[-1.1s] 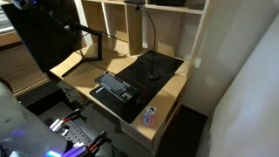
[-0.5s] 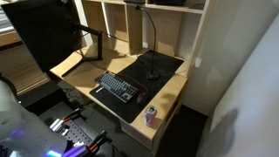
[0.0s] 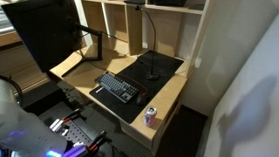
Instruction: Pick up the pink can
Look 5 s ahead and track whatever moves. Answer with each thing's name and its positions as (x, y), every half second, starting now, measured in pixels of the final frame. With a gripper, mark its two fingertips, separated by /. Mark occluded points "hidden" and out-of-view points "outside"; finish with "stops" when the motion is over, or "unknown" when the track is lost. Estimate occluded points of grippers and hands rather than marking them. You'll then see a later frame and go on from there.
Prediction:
gripper: outside (98, 24)/(108, 20) (105, 46)/(118, 41) (124, 66)/(138, 60) (137, 81)/(154, 76) (137, 88)/(155, 87) (143, 96)/(161, 99) (144, 97)/(161, 101) (144, 100)/(160, 105) (144, 100)/(159, 106) (147, 99)/(161, 106)

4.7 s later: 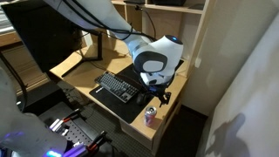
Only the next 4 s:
gripper: (145, 100)/(160, 106) (147, 101)/(162, 108) (147, 104)/(162, 113) (142, 106)/(156, 116) (145, 105)/(159, 115) (145, 105)/(159, 115) (145, 111)/(157, 120) (143, 118)/(154, 128) (140, 118)/(152, 130)

